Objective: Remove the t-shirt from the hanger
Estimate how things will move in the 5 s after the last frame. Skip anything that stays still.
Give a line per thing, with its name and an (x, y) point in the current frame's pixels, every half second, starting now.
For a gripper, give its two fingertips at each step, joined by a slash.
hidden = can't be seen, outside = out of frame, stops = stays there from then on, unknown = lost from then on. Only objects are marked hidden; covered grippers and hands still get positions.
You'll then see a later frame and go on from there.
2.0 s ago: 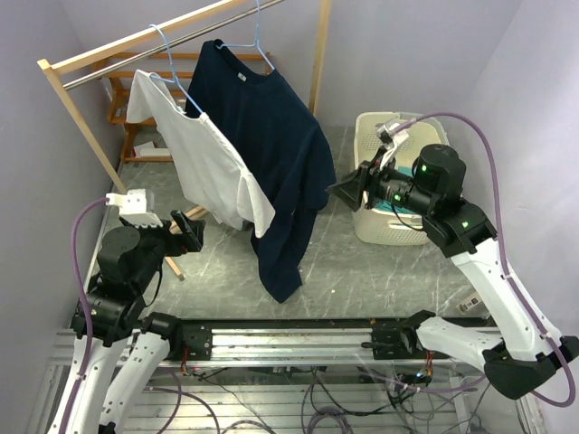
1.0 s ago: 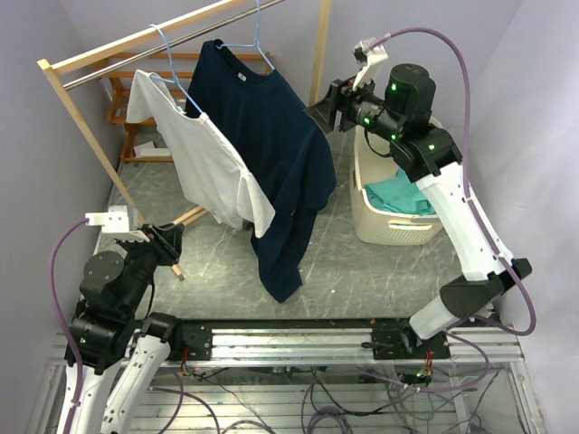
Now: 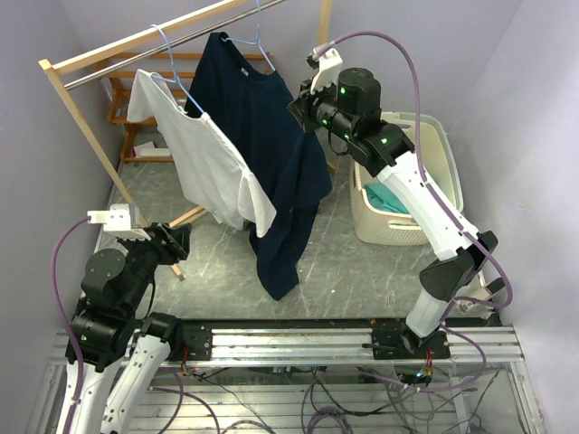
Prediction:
navy t-shirt: (269, 150) (271, 145) (291, 153) (323, 201) (335, 233) (327, 242) (324, 246) (325, 250) (326, 254) (324, 257) (318, 254)
white t-shirt: (206, 158) (205, 158) (205, 159) (205, 160) (204, 163) (202, 166) (200, 167) (198, 168) (197, 170) stops
light blue wire hanger: (262, 80) (270, 68) (295, 85) (313, 151) (319, 188) (311, 196) (307, 204) (306, 211) (305, 218) (301, 220) (299, 214)
robot's left gripper: (167, 224)/(188, 223) (166, 224)/(192, 223) (170, 223)/(196, 225) (191, 164)/(216, 186) (282, 139)/(282, 163) (311, 163)/(317, 189) (320, 180)/(325, 195) (307, 179)/(314, 200) (302, 185)/(309, 209) (300, 190)/(307, 218) (308, 182)/(316, 206)
robot's right gripper: (290, 106)/(292, 105) (297, 88)/(298, 88) (330, 89)/(332, 88) (361, 175)/(363, 174) (382, 220)/(383, 219) (372, 224)/(373, 223) (372, 230)/(372, 229) (374, 234)/(374, 232) (372, 235)/(373, 233) (374, 236)/(375, 235) (370, 232)/(370, 230)

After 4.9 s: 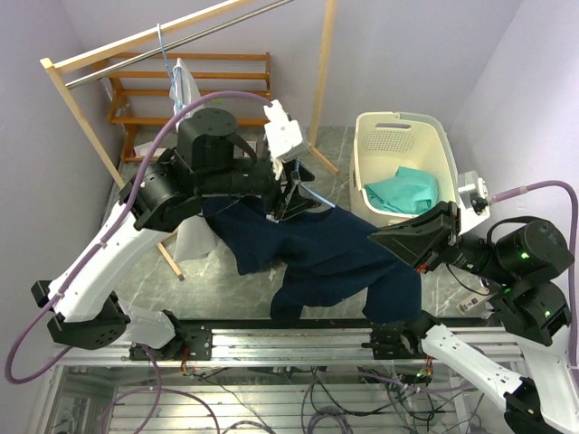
navy t-shirt: (318, 252) (319, 258) (319, 257) (319, 255) (317, 253) (317, 246) (321, 247) (324, 260) stops
white t-shirt: (193, 172) (195, 172) (199, 172) (203, 171) (203, 171) (205, 169) (205, 168) (199, 172) (196, 172) stops
light blue wire hanger: (299, 212) (296, 218) (297, 211) (297, 207) (295, 203) (300, 188) (311, 193) (306, 219) (307, 223) (308, 228) (305, 224)
robot's left gripper: (313, 179)/(320, 203) (280, 190)/(290, 215) (282, 190)/(295, 218) (269, 189)/(284, 217) (276, 187)/(291, 211) (264, 176)/(282, 201) (260, 184)/(275, 212) (292, 187)/(296, 218) (296, 198)/(298, 224) (295, 198)/(297, 223) (305, 211)/(305, 211)
robot's right gripper: (370, 233)/(371, 231) (366, 229)/(366, 228) (363, 227)/(364, 226) (362, 217)/(363, 216) (356, 212)/(356, 211) (355, 198)/(356, 197) (375, 214)/(376, 213) (381, 236)/(382, 235) (385, 238)/(386, 237) (389, 243)/(389, 242) (391, 245)/(391, 244)

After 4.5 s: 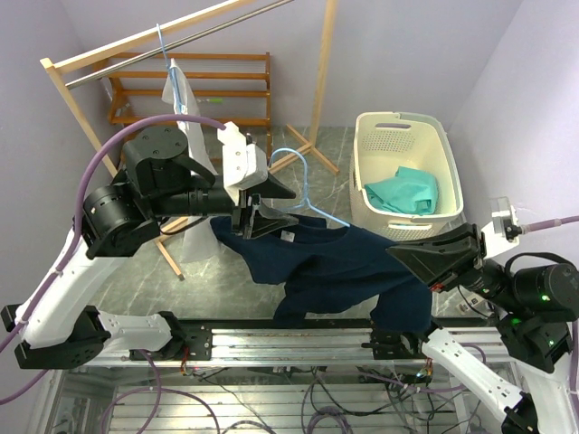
navy t-shirt: (326, 267) (323, 263) (320, 259) (321, 258) (329, 260) (338, 271) (309, 285) stops
white t-shirt: (194, 172) (194, 173) (193, 175) (193, 175) (194, 176) (201, 179) (214, 183) stops
light blue wire hanger: (308, 228) (304, 223) (300, 219) (298, 216) (298, 209) (322, 199) (324, 204) (313, 221) (308, 228) (302, 235) (324, 236)
robot's left gripper: (295, 198)/(297, 223) (305, 211)/(305, 211) (292, 206)/(292, 206) (287, 203)/(287, 203) (276, 203)/(276, 203) (274, 194)/(274, 194) (302, 200)/(302, 200) (295, 218)/(295, 218) (284, 224)/(284, 224) (282, 223)/(282, 223) (253, 199)/(267, 227)
robot's right gripper: (389, 244)/(389, 242) (391, 245)/(392, 244) (402, 260)/(411, 241) (412, 243)/(413, 242) (462, 247)/(463, 248) (481, 267)/(482, 268) (381, 260)/(387, 252) (366, 223)/(375, 206) (334, 221)/(345, 205) (336, 233)/(337, 231) (359, 239)/(360, 238)

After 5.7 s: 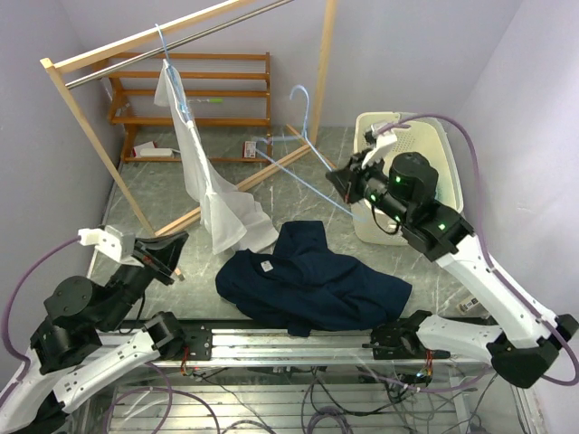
navy t-shirt: (309, 285) (309, 285) (309, 285) (309, 285) (309, 285) (308, 285) (308, 284) (313, 253) (346, 119) (405, 150) (403, 163)
light blue wire hanger: (308, 163) (281, 73) (273, 69) (268, 68) (262, 68) (262, 68) (263, 68) (268, 69) stops
robot's right gripper: (328, 173)/(329, 172) (302, 94)/(303, 93) (279, 80)/(280, 79) (278, 126)/(304, 116) (301, 247)/(327, 233) (291, 303)/(312, 280) (282, 300)/(304, 281) (302, 246)/(304, 246) (377, 84)/(379, 85) (419, 122)/(420, 123) (398, 144)/(427, 157)

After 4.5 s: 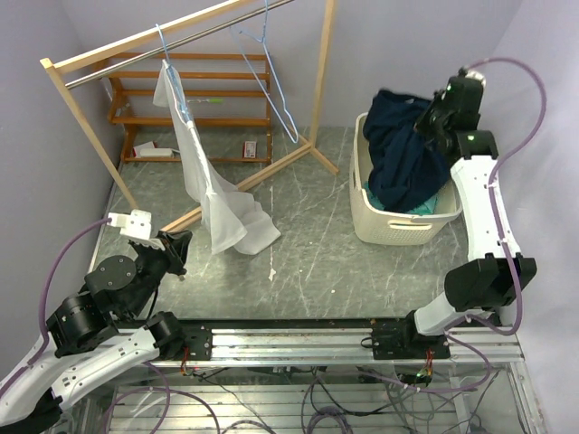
navy t-shirt: (405, 150) (403, 163) (400, 175) (398, 184) stops
white t-shirt: (217, 184) (217, 184) (217, 184) (217, 184) (215, 179) (212, 162) (227, 152) (252, 179) (266, 237) (265, 267) (269, 272)
light blue wire hanger: (184, 112) (184, 112) (184, 112) (184, 112) (183, 113) (189, 106) (217, 94) (248, 126) (258, 206) (262, 243) (267, 246)
robot's left gripper: (189, 231)/(190, 231) (182, 230)/(190, 232) (178, 230)/(185, 231) (171, 230)/(177, 230) (171, 230)/(176, 230) (171, 230)/(176, 230) (171, 230)/(177, 231) (172, 226)/(193, 233) (195, 179)/(216, 207) (260, 199)/(270, 224) (271, 224)/(271, 224)
robot's right gripper: (419, 120)/(421, 121) (399, 145)/(428, 158) (267, 181)/(274, 174) (208, 157)/(234, 139) (191, 163)/(213, 148) (218, 149)/(219, 148) (232, 121)/(234, 120) (282, 162)/(284, 162) (313, 244)/(314, 243) (333, 263)/(333, 262) (332, 265)/(332, 264)

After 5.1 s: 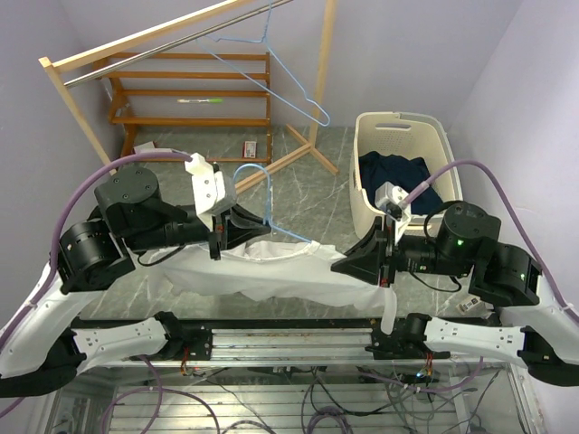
white t-shirt: (269, 273) (264, 269) (262, 268) (262, 265) (257, 270) (250, 276) (246, 283) (245, 291) (244, 297) (246, 296) (254, 291)
light blue wire hanger: (268, 247) (253, 239) (254, 237) (250, 238) (242, 238) (234, 238) (228, 237) (259, 253) (282, 264) (286, 257) (303, 243)
robot's left gripper: (269, 226)/(269, 226) (245, 225)/(245, 225) (245, 225)/(245, 225) (244, 228)/(244, 228) (229, 232)/(229, 232) (226, 230)/(226, 230) (214, 226)/(214, 226) (264, 246)/(264, 246) (272, 251)/(272, 251) (273, 249)/(273, 249) (244, 222)/(256, 243)
robot's right gripper: (332, 265)/(333, 262) (368, 274)/(372, 257) (361, 269)/(372, 249) (366, 238)/(366, 237) (428, 226)/(429, 226) (362, 257)/(363, 257) (351, 271)/(360, 265) (347, 256)/(352, 236) (316, 264)/(323, 245) (329, 268)/(329, 266) (353, 254)/(353, 253)

